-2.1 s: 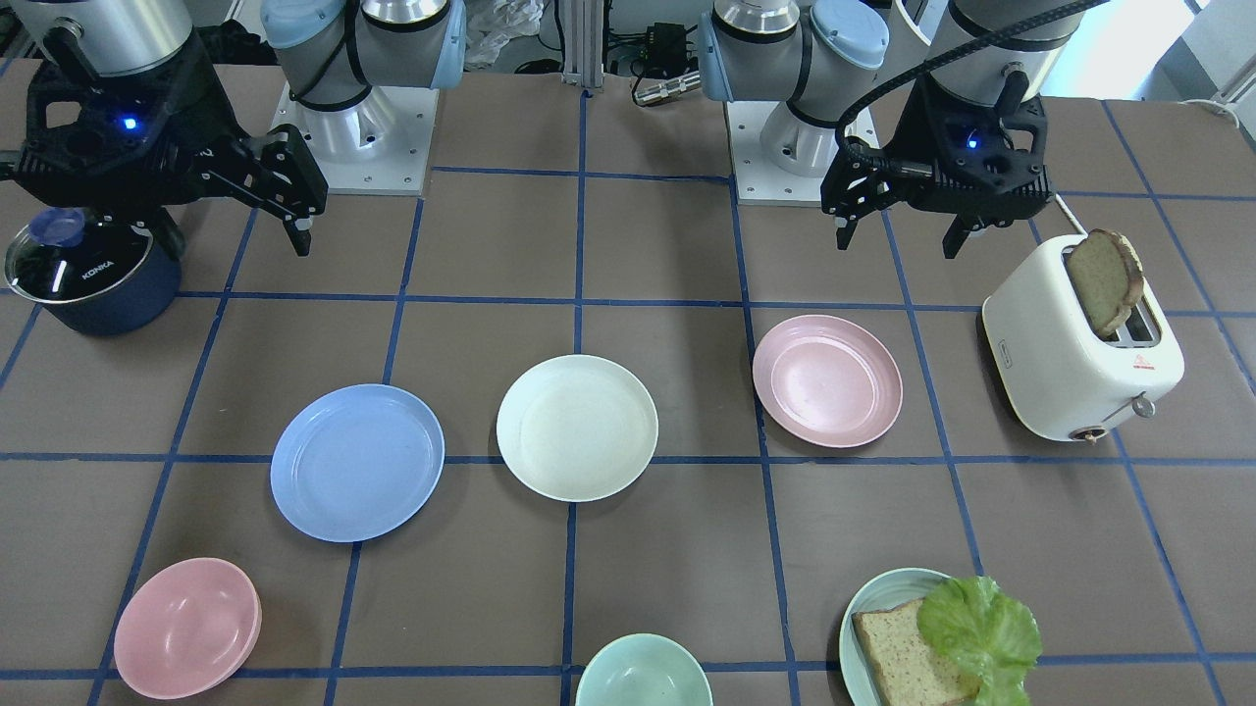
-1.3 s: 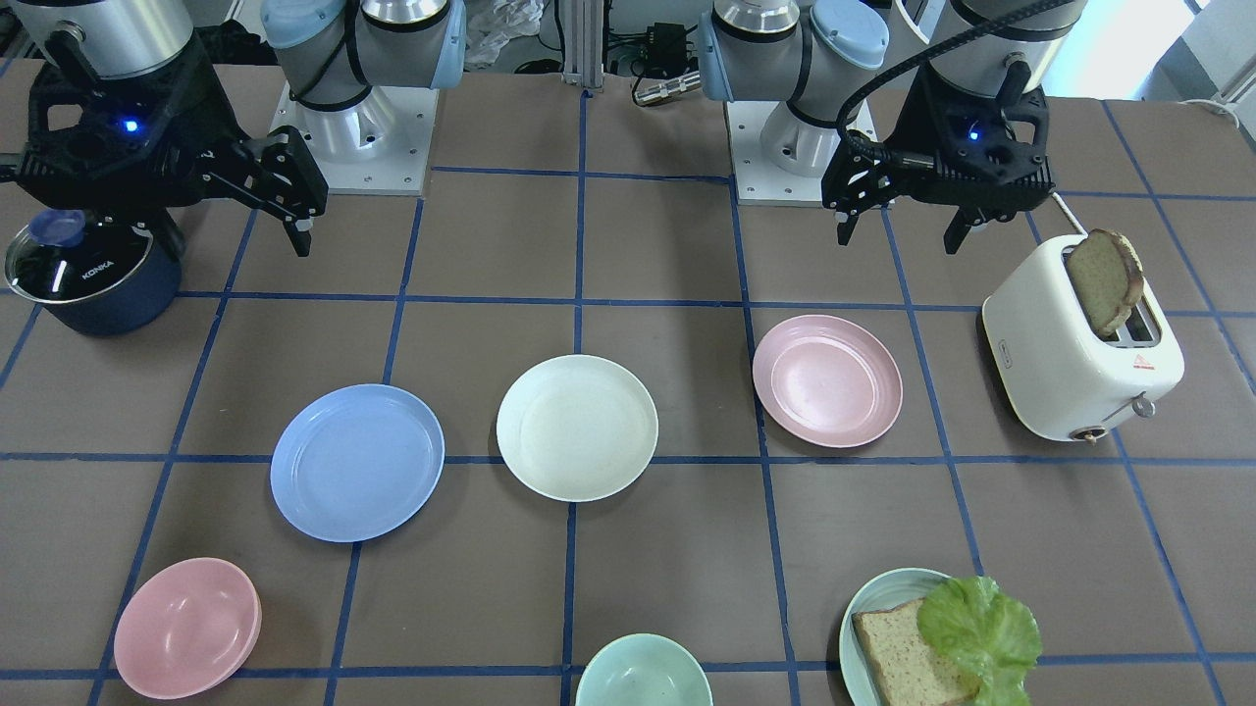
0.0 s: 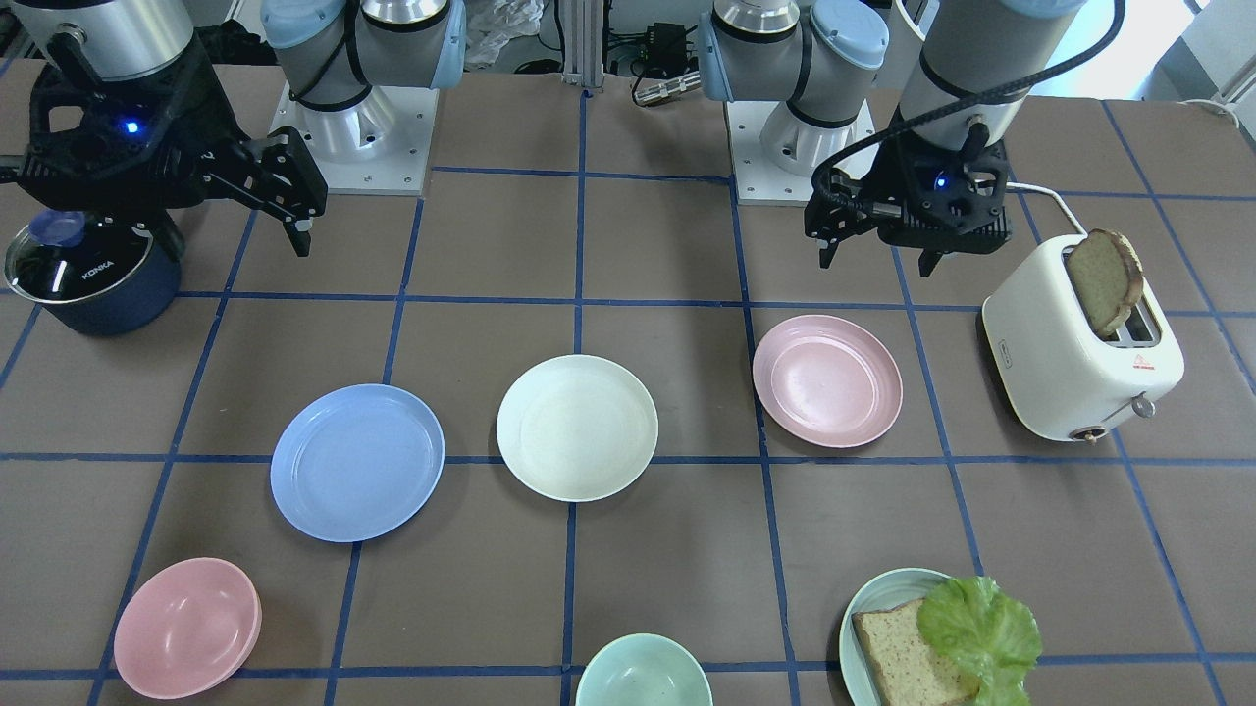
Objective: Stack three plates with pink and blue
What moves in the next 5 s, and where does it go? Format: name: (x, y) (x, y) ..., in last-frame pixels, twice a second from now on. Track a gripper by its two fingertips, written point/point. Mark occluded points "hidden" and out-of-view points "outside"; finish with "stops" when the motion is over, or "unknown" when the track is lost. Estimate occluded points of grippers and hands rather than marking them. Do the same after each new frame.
pink plate: (828, 380) (828, 380) (828, 380) (828, 380) (828, 380) (828, 380) (829, 381) (832, 382) (835, 384) (831, 390) (792, 398)
robot's left gripper: (918, 271)/(827, 263) (848, 321)/(771, 310) (813, 331)/(748, 320) (800, 342)/(742, 331) (790, 359)/(737, 349) (783, 365)/(737, 356) (776, 365)/(743, 359) (766, 365)/(752, 363) (762, 365)/(760, 364) (765, 368)/(763, 367) (724, 366)/(721, 366)

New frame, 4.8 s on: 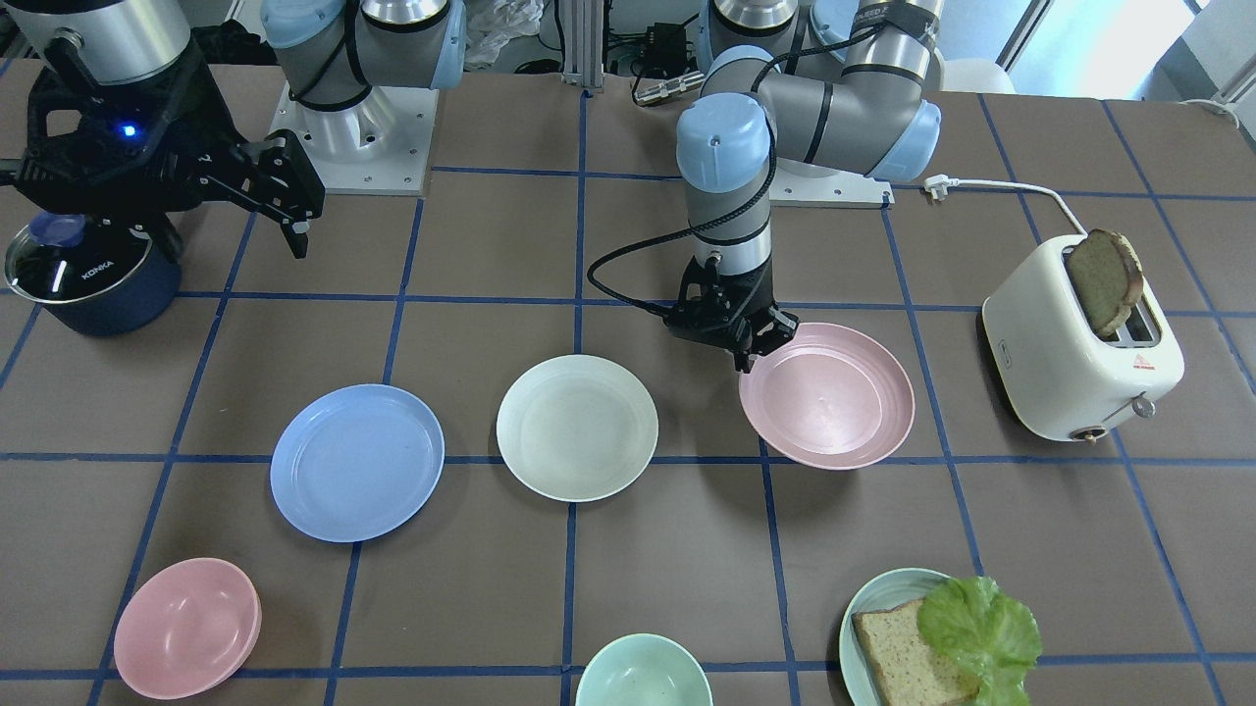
pink plate: (826, 396) (751, 400) (672, 403) (602, 407) (592, 410) (581, 413) (577, 417) stops
robot's left gripper: (747, 369)/(745, 368) (685, 362)/(683, 361) (598, 365)/(596, 365) (533, 365)/(532, 364) (518, 368)/(516, 367) (518, 371)/(517, 370) (520, 373)/(519, 372) (523, 377)/(519, 375) (530, 380)/(503, 363) (551, 374)/(494, 344) (637, 374)/(563, 348)
robot's right gripper: (298, 251)/(184, 256) (297, 251)/(183, 255) (297, 251)/(182, 255) (296, 251)/(181, 255) (294, 250)/(178, 255) (286, 250)/(169, 255) (275, 244)/(153, 248) (255, 238)/(138, 240) (247, 240)/(132, 242) (246, 247)/(131, 249) (255, 311)/(149, 313)

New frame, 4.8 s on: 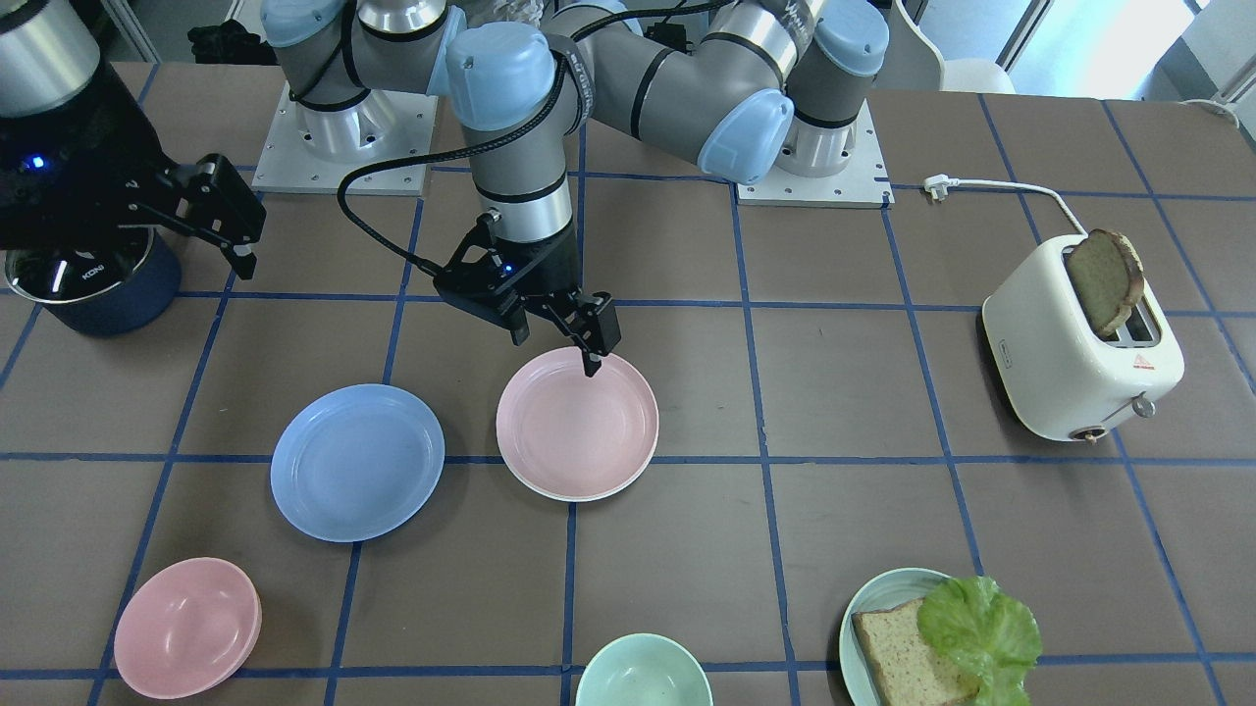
blue plate: (357, 463) (357, 463) (357, 463) (357, 463) (360, 460) (360, 463) (415, 453) (500, 436) (556, 425) (573, 424) (577, 424)
robot's left gripper: (590, 373)/(524, 345) (713, 370)/(629, 349) (848, 347)/(754, 335) (911, 316)/(816, 302) (919, 300)/(825, 286) (918, 292)/(825, 280) (926, 273)/(831, 262) stops
robot's right gripper: (246, 271)/(133, 273) (275, 365)/(180, 366) (269, 445)/(185, 448) (297, 457)/(230, 460) (303, 455)/(268, 456) (281, 459)/(276, 459) (298, 458)/(293, 458) (403, 440)/(399, 441) (491, 425)/(488, 426) (514, 421)/(474, 427) (451, 389)/(357, 396)

